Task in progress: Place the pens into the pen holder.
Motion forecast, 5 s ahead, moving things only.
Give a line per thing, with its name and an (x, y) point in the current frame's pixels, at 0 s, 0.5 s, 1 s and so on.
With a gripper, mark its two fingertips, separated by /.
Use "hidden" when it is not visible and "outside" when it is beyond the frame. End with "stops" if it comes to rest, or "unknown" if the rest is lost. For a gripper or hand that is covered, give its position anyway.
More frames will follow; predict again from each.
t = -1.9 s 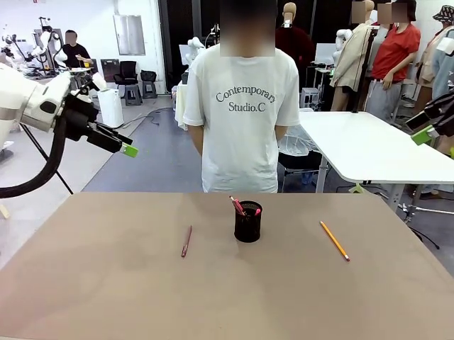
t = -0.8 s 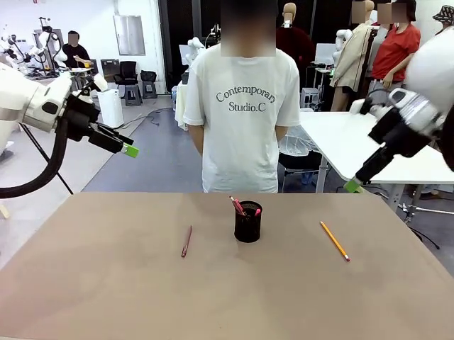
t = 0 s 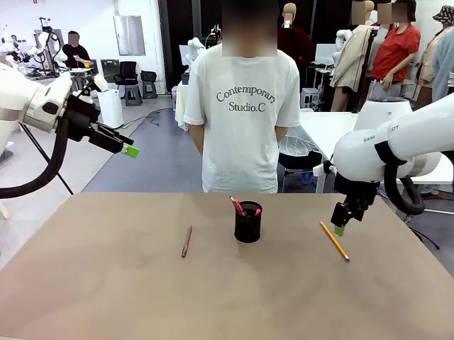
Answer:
yellow pencil: (335, 241) (335, 241) (335, 241) (335, 241) (335, 241) (335, 241) (335, 241) (336, 241) (336, 238) (327, 221) (317, 205)
robot's right gripper: (357, 221)/(338, 234) (358, 216)/(338, 229) (344, 214)/(321, 222) (336, 216)/(312, 220) (347, 223)/(320, 226) (346, 232)/(320, 235) (344, 233)/(319, 236) (336, 232)/(323, 233) (329, 232)/(327, 232) (327, 230)/(325, 230) (305, 194)/(304, 193)

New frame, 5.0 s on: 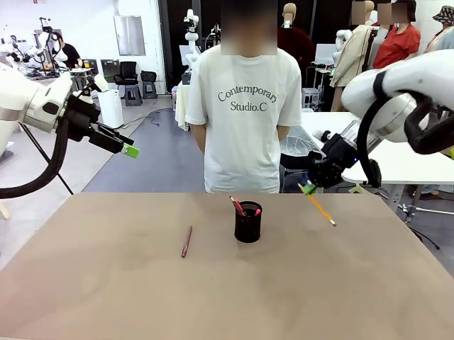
yellow pencil: (317, 205) (299, 166) (302, 160) (303, 156) (282, 159) (258, 167) (249, 176) (250, 184) (251, 188) (249, 199) (246, 208)
robot's right gripper: (305, 194)/(304, 193) (294, 149)/(293, 148) (302, 136)/(302, 135) (299, 140)/(299, 139) (278, 142)/(278, 142) (250, 154)/(249, 155) (244, 162)/(244, 163) (246, 172)/(246, 172) (247, 172)/(247, 173) (246, 178)/(245, 179) (248, 177)/(244, 182)

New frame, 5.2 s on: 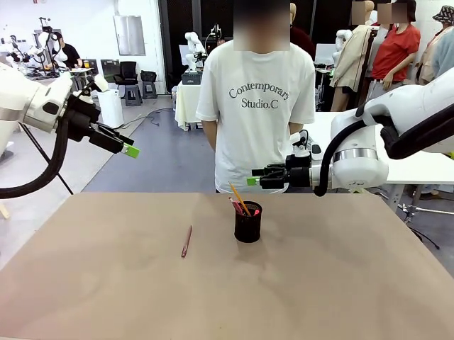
robot's left gripper: (137, 154)/(133, 143) (137, 154)/(133, 143) (137, 154)/(133, 143) (137, 154)/(133, 143) (137, 154)/(133, 143) (137, 154)/(133, 143) (137, 154)/(133, 143) (137, 154)/(133, 143) (137, 154)/(133, 143) (156, 163)/(142, 154) (172, 200)/(151, 190)
robot's right gripper: (250, 174)/(246, 181) (255, 173)/(251, 183) (269, 180)/(270, 190) (300, 166)/(308, 176) (318, 134)/(322, 145) (327, 132)/(328, 145) stops

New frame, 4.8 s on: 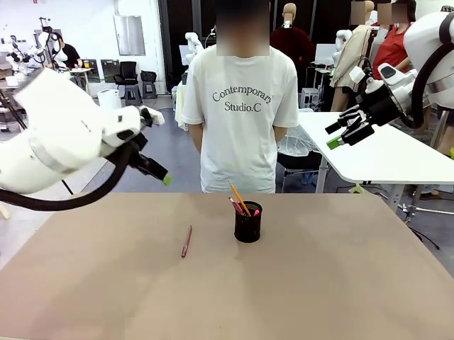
dark pink pen: (187, 242) (187, 242) (187, 242) (187, 242) (187, 242) (187, 242) (187, 242) (187, 242) (187, 242) (184, 240) (183, 226)
robot's left gripper: (170, 185)/(149, 175) (177, 204)/(155, 195) (147, 206)/(121, 198) (162, 215)/(131, 211) (190, 213)/(163, 212) (193, 222)/(166, 220) (195, 229)/(169, 225) (198, 233)/(175, 230) (193, 235)/(183, 234) (190, 235)/(187, 234) (185, 218)/(182, 218)

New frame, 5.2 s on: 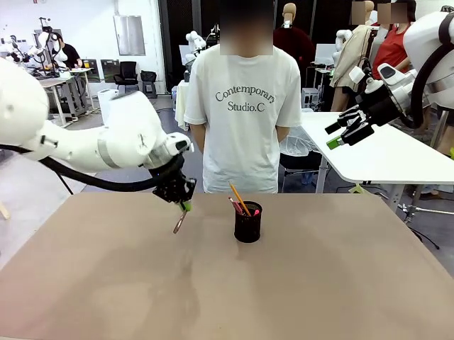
dark pink pen: (182, 217) (196, 178) (197, 167) (199, 163) (203, 163) (207, 164) (230, 165) (244, 177) (249, 188) (247, 196) (245, 205)
robot's left gripper: (191, 207)/(188, 207) (204, 164)/(202, 165) (201, 146)/(200, 146) (203, 159)/(201, 158) (204, 156)/(203, 155) (208, 153)/(207, 152) (233, 156)/(232, 155) (248, 169)/(247, 168) (252, 180)/(251, 179) (253, 182)/(247, 173) (252, 186)/(244, 172)

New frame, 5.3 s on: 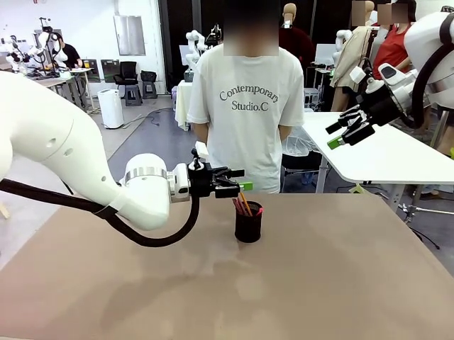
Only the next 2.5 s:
robot's left gripper: (252, 187)/(245, 174) (249, 193)/(243, 178) (224, 182)/(219, 166) (201, 158)/(196, 143) (179, 144)/(172, 130) (175, 143)/(168, 130)

